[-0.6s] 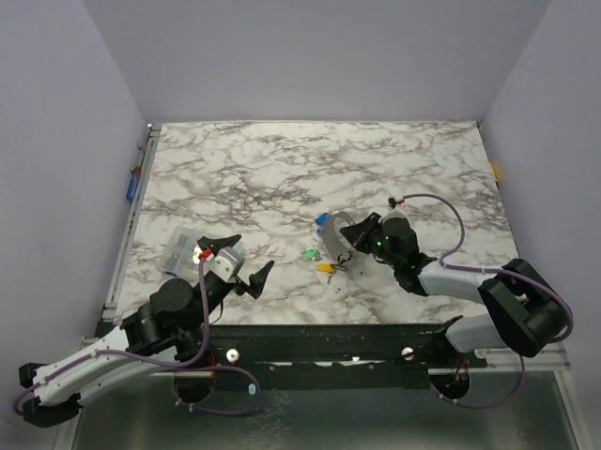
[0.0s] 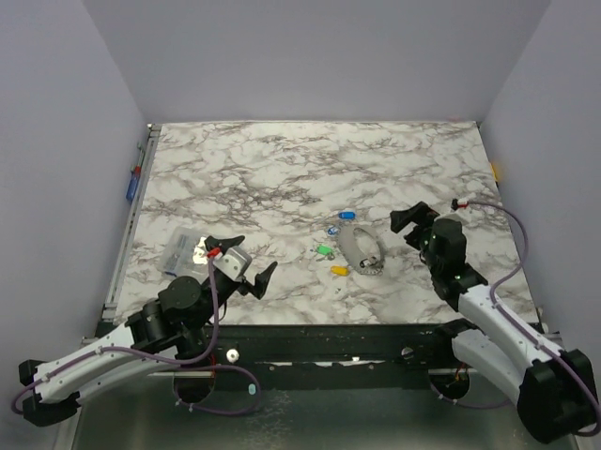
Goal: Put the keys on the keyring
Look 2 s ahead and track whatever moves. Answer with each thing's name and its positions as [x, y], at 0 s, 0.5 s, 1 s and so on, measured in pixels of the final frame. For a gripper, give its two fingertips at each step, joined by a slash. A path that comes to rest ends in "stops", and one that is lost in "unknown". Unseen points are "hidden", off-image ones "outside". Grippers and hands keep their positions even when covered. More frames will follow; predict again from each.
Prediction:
robot's left gripper: [245, 237]/[276, 261] [253, 237]/[284, 258] [215, 201]/[249, 207] [195, 211]/[226, 209] [191, 211]/[222, 208]
robot's right gripper: [393, 212]/[415, 226] [408, 185]/[438, 197] [419, 195]/[450, 205] [417, 198]/[446, 210] [417, 200]/[445, 211]

